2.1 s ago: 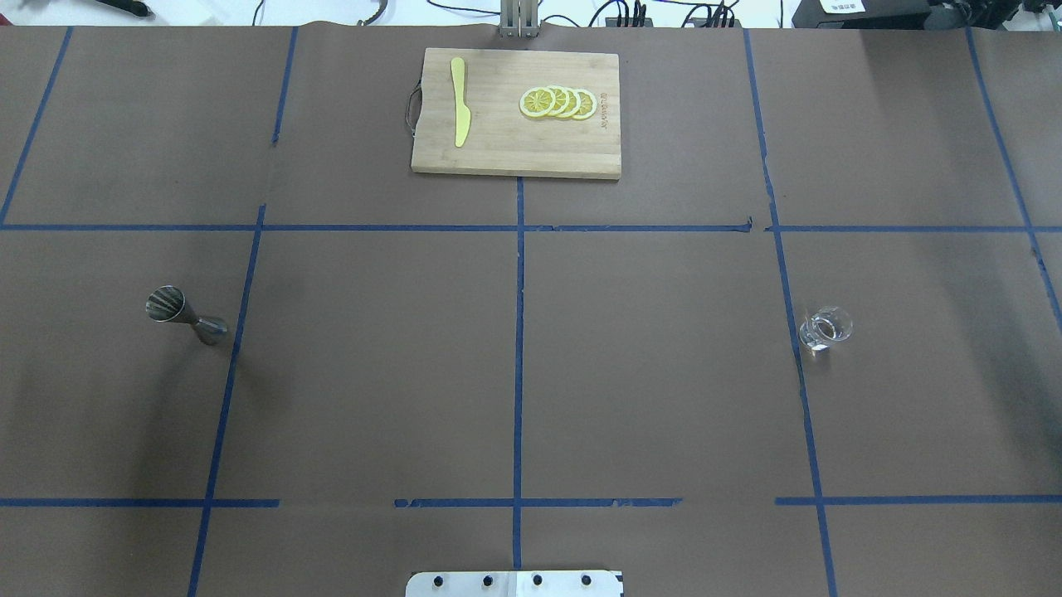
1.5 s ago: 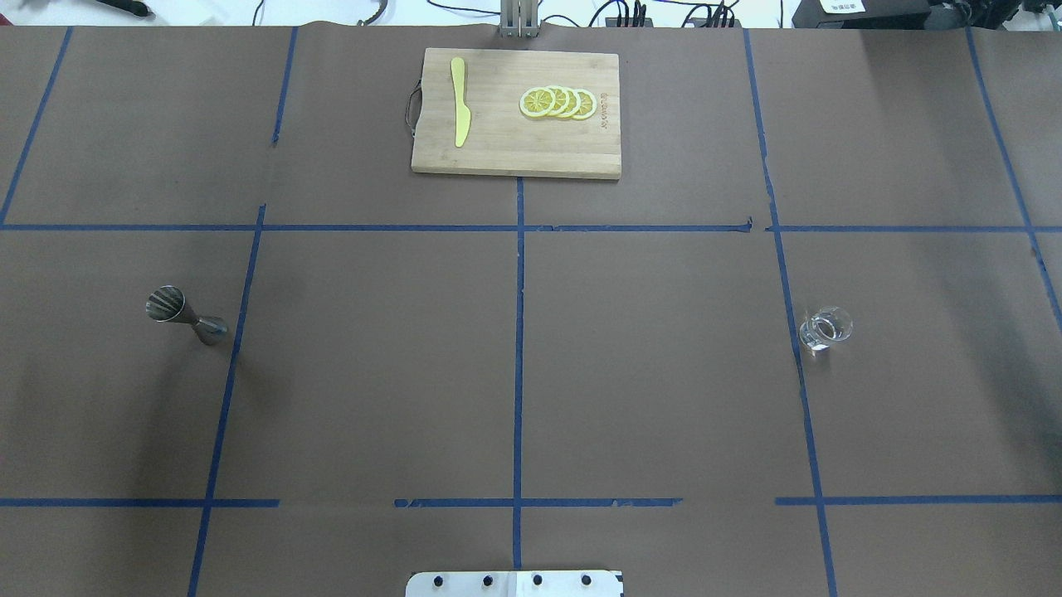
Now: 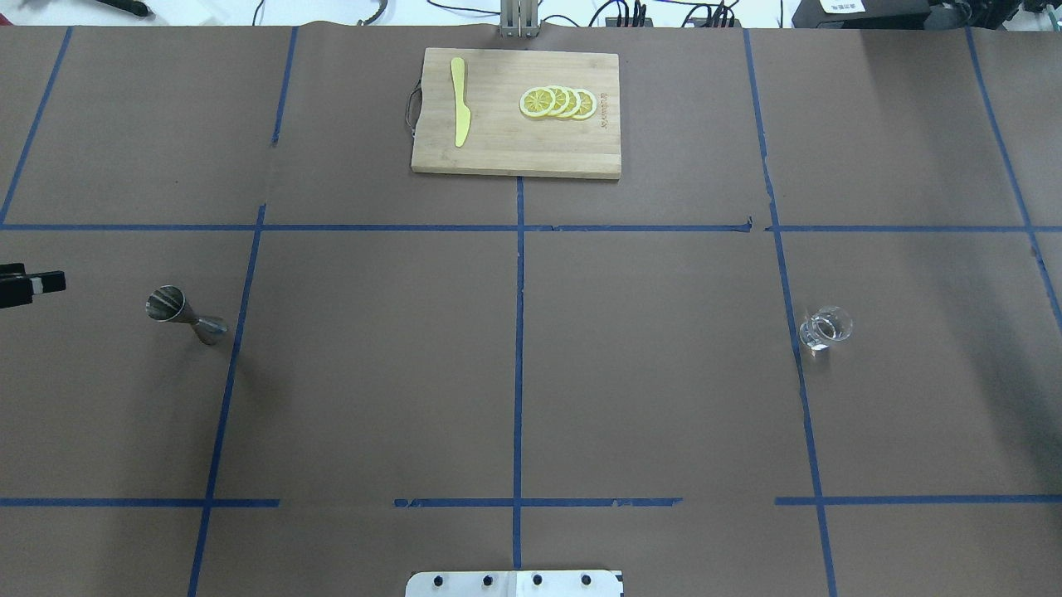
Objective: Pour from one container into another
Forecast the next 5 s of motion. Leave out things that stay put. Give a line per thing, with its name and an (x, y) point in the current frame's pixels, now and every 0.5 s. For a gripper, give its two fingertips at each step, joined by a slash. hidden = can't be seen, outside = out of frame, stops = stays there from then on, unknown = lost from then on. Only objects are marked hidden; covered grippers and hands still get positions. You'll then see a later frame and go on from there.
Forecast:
robot's left gripper: (27, 272)/(65, 280) (70, 290)/(118, 291) (74, 295)/(137, 297) (85, 306)/(154, 311) (110, 316)/(179, 322) (127, 328)/(194, 334) (137, 331)/(203, 337) (163, 334)/(226, 341) (158, 331)/(222, 336) (161, 320)/(224, 324) (169, 311)/(227, 314)
robot's right gripper: outside (1048, 247)/outside (1032, 254)/outside (1026, 250)/outside stops

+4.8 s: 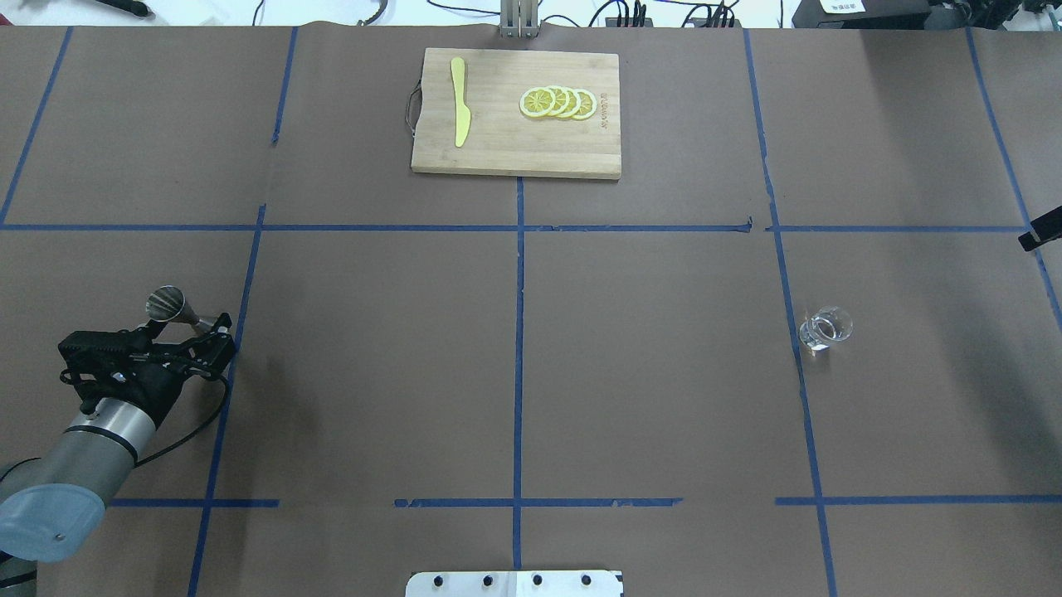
steel jigger: (186, 315) (186, 315) (186, 315) (186, 315) (183, 309) (185, 303) (212, 288) (271, 269) (357, 259) (421, 253) (469, 247)
robot's left gripper: (169, 315)/(229, 318) (165, 303)/(220, 305) (167, 302)/(222, 304) (171, 302)/(221, 304) (184, 300)/(214, 301) (195, 296)/(209, 296) (228, 280)/(242, 282) (282, 252)/(297, 257) (386, 250)/(401, 257) (458, 243)/(470, 252) (490, 231)/(502, 241)
robot's right gripper: (1026, 244)/outside (1026, 243)/outside (1026, 243)/outside (1026, 243)/outside (1026, 243)/outside (1025, 243)/outside (1017, 230)/outside (1005, 213)/(1060, 198) (959, 208)/(1014, 192) (884, 219)/(942, 209) (842, 261)/(902, 260)

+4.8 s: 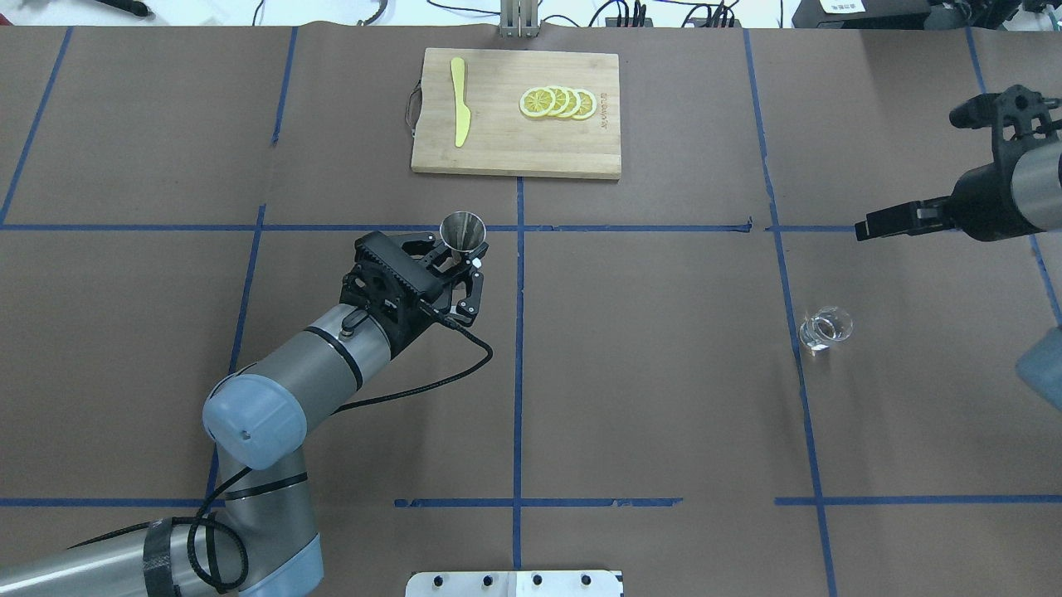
steel jigger: (465, 249) (479, 243) (493, 238) (504, 233) stops
robot's left gripper: (484, 232)/(496, 242) (495, 230)/(507, 240) (505, 230)/(517, 240) (515, 222)/(526, 232) stops
robot's right gripper: (852, 246)/(912, 241) (805, 300)/(869, 300) (792, 342)/(857, 342) (812, 343)/(877, 343) (805, 346)/(868, 347) (802, 351)/(864, 351) (810, 342)/(871, 343) (800, 335)/(861, 336) (794, 327)/(855, 329) (793, 324)/(852, 326) (790, 321)/(846, 323)

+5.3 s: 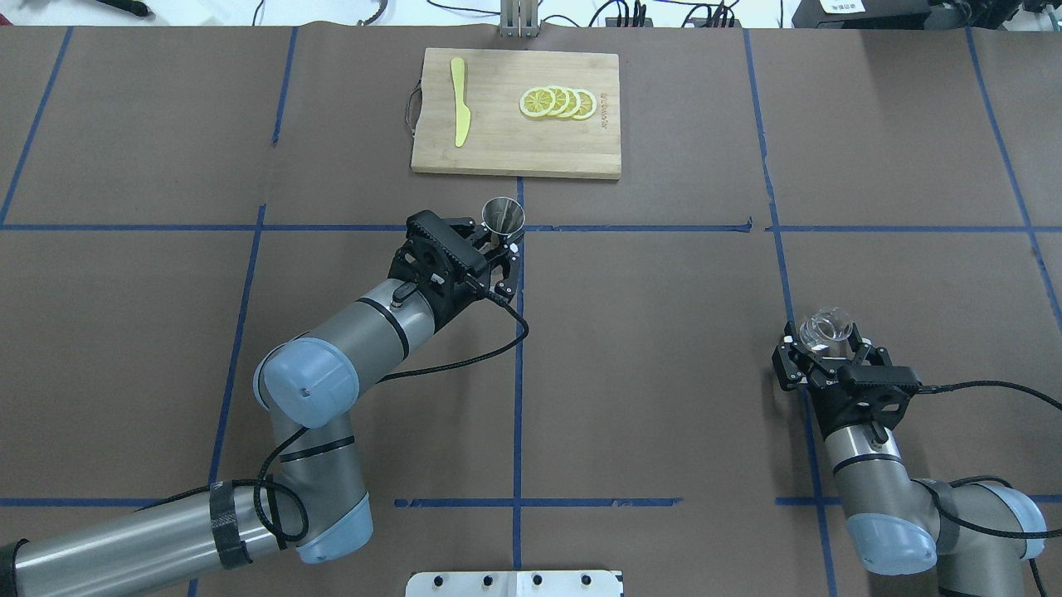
steel jigger: (503, 234) (507, 235) (510, 237) (514, 239) (522, 245) (528, 244) (526, 265) (524, 287) (523, 308) (530, 306) (537, 304)
small clear glass cup: (825, 328) (809, 320) (793, 311) (777, 302) (740, 289) (711, 280) (676, 271) (641, 263) (606, 254) stops
robot's left gripper: (511, 223)/(522, 233) (512, 222)/(523, 232) (514, 222)/(525, 232) (522, 228)/(533, 238) (531, 234)/(542, 245) (536, 232)/(546, 244) (533, 235)/(544, 246) (537, 274)/(547, 286) (540, 298)/(549, 310) (540, 299)/(549, 311) (554, 296)/(564, 308)
robot's right gripper: (794, 317)/(846, 319) (801, 312)/(834, 313) (777, 298)/(810, 297) (750, 287)/(785, 284) (708, 274)/(743, 270) (681, 266)/(717, 261) (624, 249)/(664, 243) (581, 234)/(625, 223) (577, 240)/(622, 226) (574, 248)/(618, 231) (575, 252)/(619, 234)

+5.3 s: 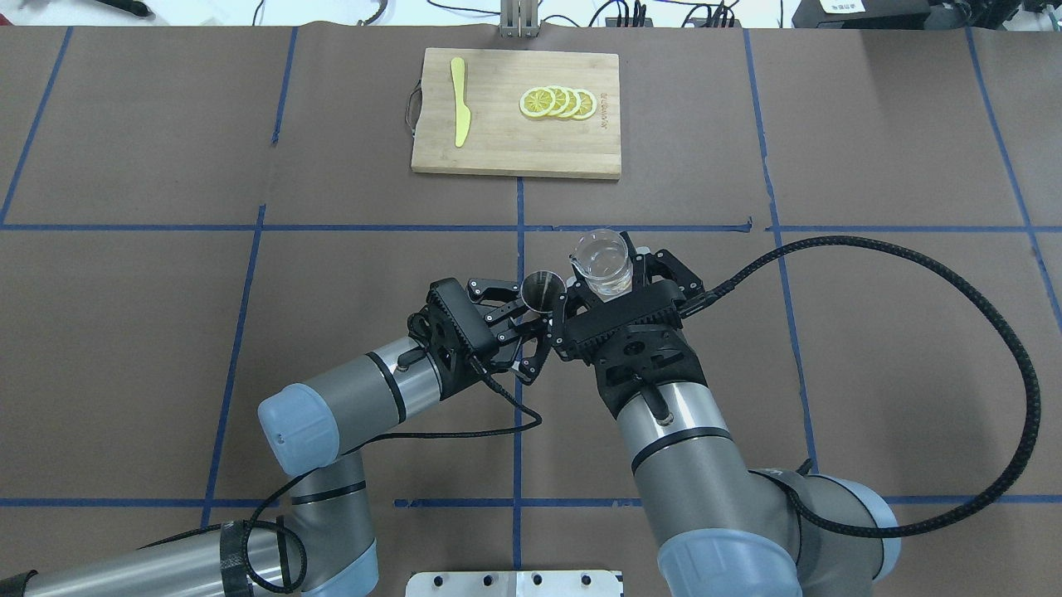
robot's right gripper: (576, 253)/(620, 234) (575, 259)/(618, 239) (570, 262)/(613, 241) (570, 265)/(611, 243) (572, 264)/(611, 239) (580, 260)/(616, 233) (582, 257)/(618, 229) (585, 253)/(618, 224) (591, 251)/(622, 221) stops

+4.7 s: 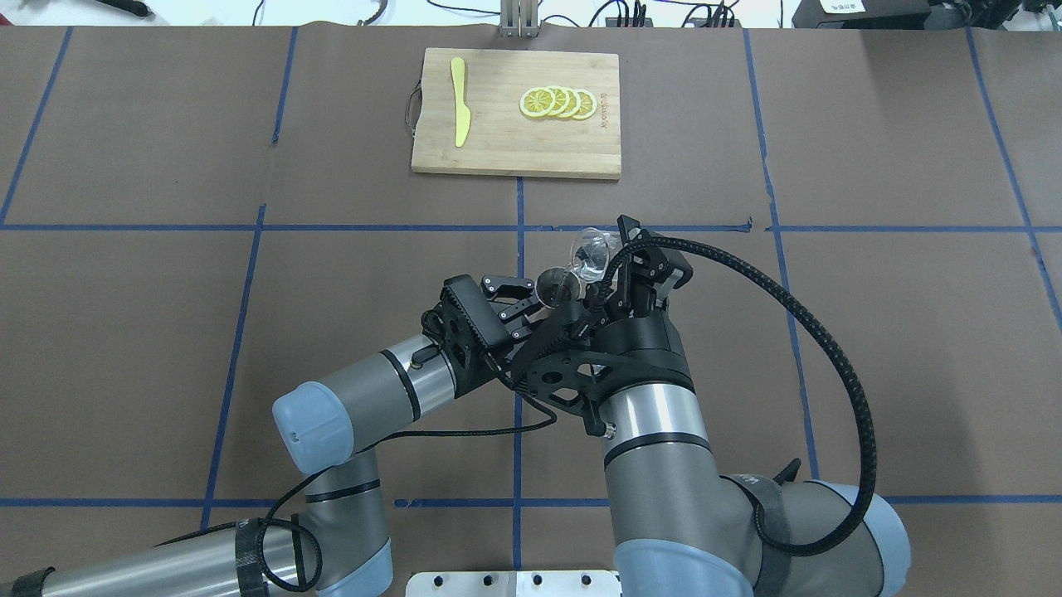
steel jigger: (556, 298) (556, 298) (556, 298) (556, 298) (556, 298) (556, 298) (556, 298) (555, 296) (541, 284) (498, 264) (420, 256)
small clear glass cup: (596, 254) (597, 254) (601, 252) (602, 250) (602, 250) (599, 249) (595, 245) (593, 242) (610, 243) (652, 259) (697, 261)
robot's left gripper: (576, 291)/(585, 304) (577, 290)/(586, 303) (577, 290)/(586, 303) (577, 289)/(587, 302) (577, 289)/(587, 303) (577, 290)/(587, 303) (577, 289)/(587, 302) (577, 287)/(587, 300) (564, 270)/(574, 283) (527, 253)/(537, 265) (451, 244)/(462, 255)
robot's right gripper: (596, 249)/(624, 217) (598, 247)/(624, 214) (602, 245)/(627, 212) (604, 243)/(628, 209) (603, 243)/(627, 210) (598, 242)/(623, 208) (594, 237)/(623, 204) (588, 235)/(623, 203) (590, 233)/(633, 207) (624, 249)/(670, 231) (660, 253)/(706, 241)

